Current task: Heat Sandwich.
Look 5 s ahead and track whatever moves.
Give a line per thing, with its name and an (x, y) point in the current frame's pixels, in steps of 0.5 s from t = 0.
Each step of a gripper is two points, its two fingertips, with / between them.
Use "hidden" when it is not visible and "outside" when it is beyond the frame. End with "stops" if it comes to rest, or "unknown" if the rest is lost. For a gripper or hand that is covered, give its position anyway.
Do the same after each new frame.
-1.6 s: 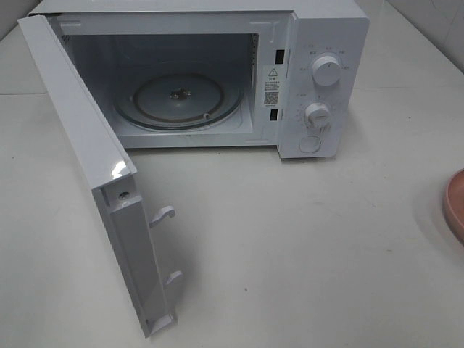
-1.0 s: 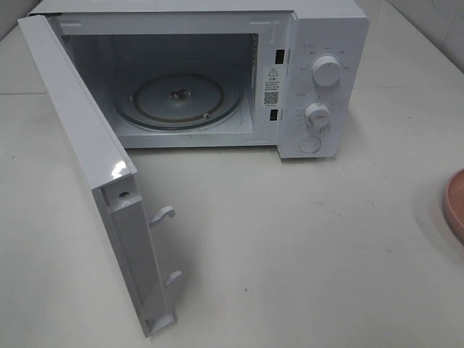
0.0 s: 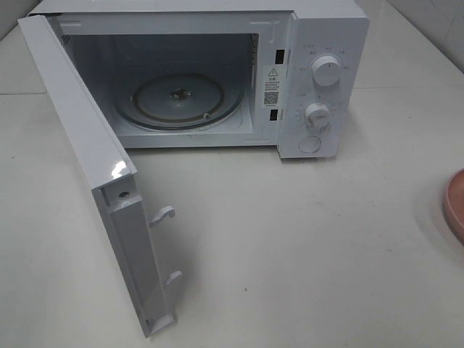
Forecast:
white microwave door: (92, 166) (92, 166) (92, 166) (92, 166) (92, 166) (92, 166) (92, 166) (127, 146) (158, 118) (167, 100) (168, 93)
black robot gripper: outside outside outside outside outside outside (41, 129)/(49, 168) (89, 129)/(98, 169) (146, 115)/(158, 153) (190, 94)/(209, 125) (223, 79)/(246, 104)

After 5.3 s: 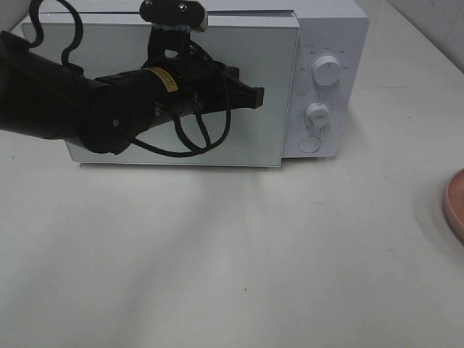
black robot gripper: (239, 75)/(262, 96) (253, 73)/(278, 91) (248, 77)/(273, 94) (244, 84)/(269, 102) (243, 101)/(268, 120) (244, 149)/(249, 176) (197, 154)/(202, 194) (65, 105)/(80, 154) outside outside outside

